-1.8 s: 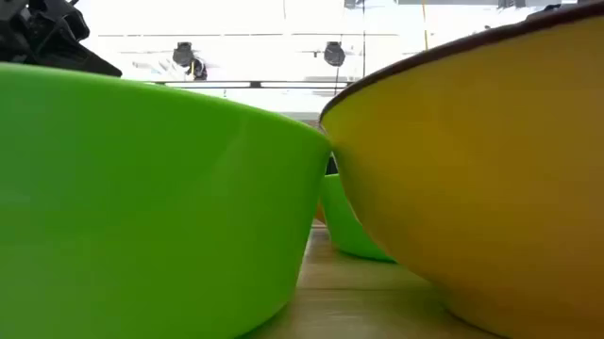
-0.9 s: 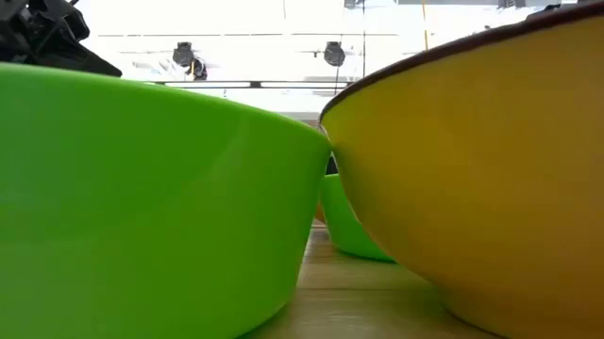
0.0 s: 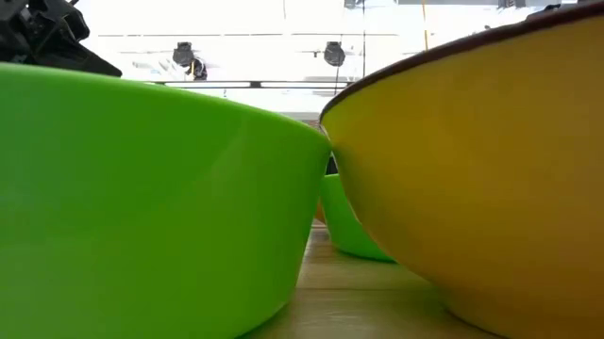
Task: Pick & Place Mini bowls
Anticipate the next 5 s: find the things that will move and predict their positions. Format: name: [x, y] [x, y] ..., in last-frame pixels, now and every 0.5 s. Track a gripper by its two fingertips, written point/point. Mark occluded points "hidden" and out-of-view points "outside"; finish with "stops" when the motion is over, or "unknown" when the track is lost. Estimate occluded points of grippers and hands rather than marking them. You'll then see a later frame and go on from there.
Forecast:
robot's left gripper: [131, 95]/[122, 76] [131, 95]/[122, 76] [131, 95]/[122, 76] [131, 95]/[122, 76] [131, 95]/[122, 76] [131, 95]/[122, 76] [131, 95]/[122, 76] [137, 88]/[134, 72] [136, 80]/[143, 58] [140, 33]/outside [196, 34]/outside

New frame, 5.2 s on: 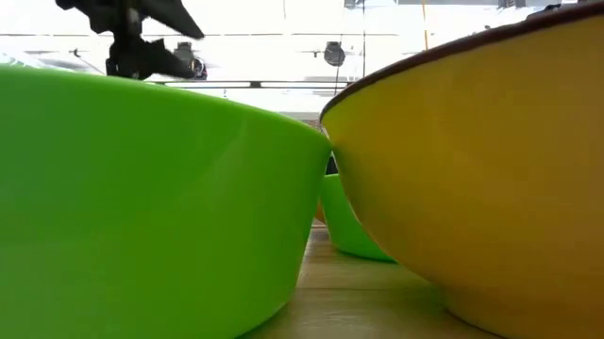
green mini bowl: hidden hidden hidden hidden hidden hidden hidden hidden [214, 26] [236, 16] [261, 19]
robot's left gripper: [203, 79]/[209, 44] [186, 173]/[213, 152] [180, 203]/[209, 191] [151, 210]/[180, 201] [106, 213]/[136, 212] [109, 213]/[129, 212] [125, 212]/[128, 212] [136, 175]/[137, 174] [171, 83]/[171, 83] [224, 31]/[225, 30] [245, 36]/[246, 35]

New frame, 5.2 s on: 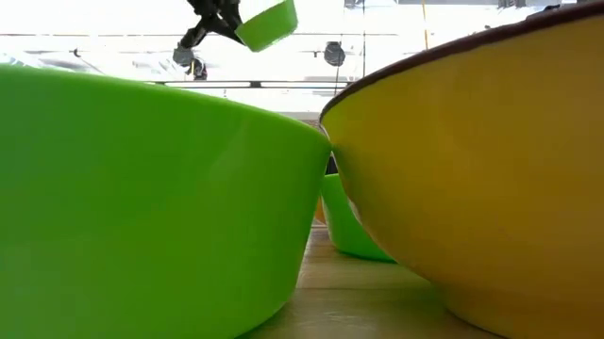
green mini bowl: [268, 25] [273, 55] [276, 88] [274, 90] stops
robot's left gripper: [249, 45]/[250, 44] [266, 73]/[266, 73] [257, 104]/[258, 103] [249, 113]/[252, 110] [247, 108]/[252, 105] [246, 63]/[250, 59] outside outside outside [52, 118]/[39, 73] [77, 149]/[75, 121]

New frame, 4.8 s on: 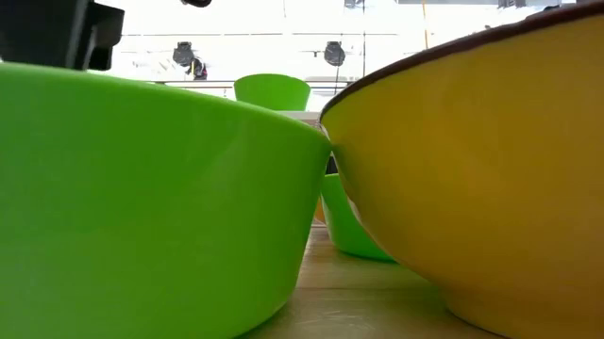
green mini bowl: [142, 207] [151, 194] [125, 192] [9, 203] [2, 182] [8, 204] stops
robot's left gripper: [83, 121]/[79, 83] [80, 178]/[77, 148] [34, 189]/[20, 162] outside outside [6, 153]/outside outside outside outside outside outside

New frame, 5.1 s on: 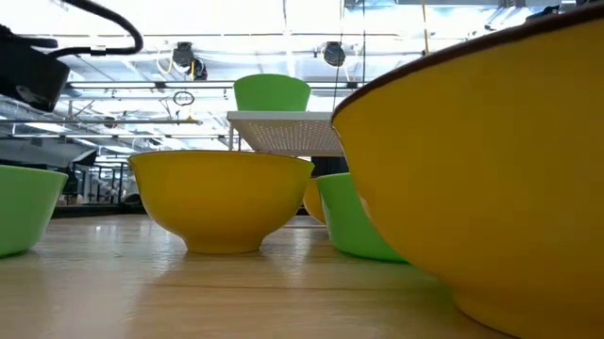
green mini bowl: [9, 209] [9, 207] [9, 207] [9, 207] [12, 208] [18, 209] [20, 209] [22, 209] [24, 209] [23, 205] [30, 172]
robot's left gripper: outside outside outside outside outside outside outside outside outside outside [4, 192]/[4, 190]

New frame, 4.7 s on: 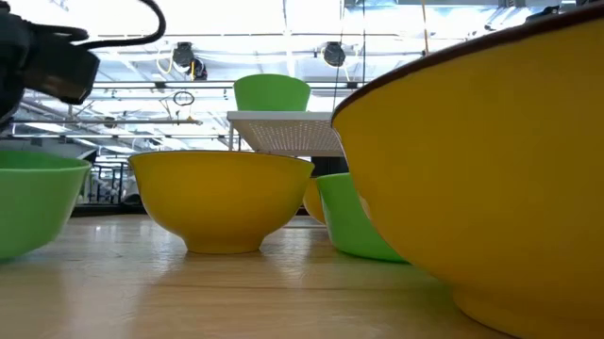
green mini bowl: [23, 202] [35, 152] [44, 102] [40, 87] [38, 68] [66, 11] [91, 7] [117, 3] [139, 5] [157, 17] [175, 24]
robot's left gripper: outside [13, 176]/[13, 174] [41, 147]/[42, 143] [27, 137]/[27, 133] [33, 127]/[33, 122] [84, 60]/[85, 54] [106, 21]/[107, 14] [135, 7]/[136, 1] [158, 17]/[158, 12] [171, 29]/[172, 26] [181, 33]/[182, 32]

